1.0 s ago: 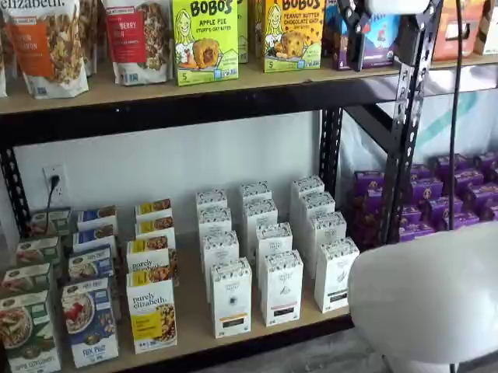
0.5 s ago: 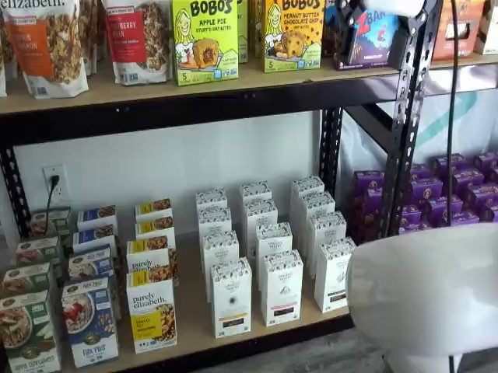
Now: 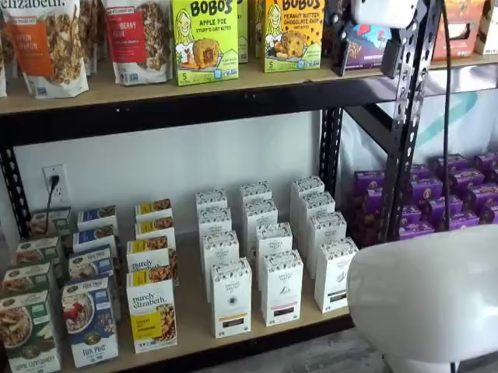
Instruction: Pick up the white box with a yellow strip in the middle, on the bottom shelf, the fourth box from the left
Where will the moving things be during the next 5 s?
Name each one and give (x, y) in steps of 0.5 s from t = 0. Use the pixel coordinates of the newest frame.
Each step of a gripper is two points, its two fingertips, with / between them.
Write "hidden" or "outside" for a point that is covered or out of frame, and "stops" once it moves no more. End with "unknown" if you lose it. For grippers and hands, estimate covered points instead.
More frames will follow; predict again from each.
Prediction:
robot gripper: (341, 76)/(389, 78) (328, 100)/(374, 99) (316, 119)/(361, 117) (304, 138)/(347, 135) (292, 155)/(333, 152) (277, 171)/(319, 168) (263, 186)/(304, 183) (249, 200)/(289, 197) (248, 211)/(288, 207) (244, 230)/(281, 224) (238, 243)/(274, 236)

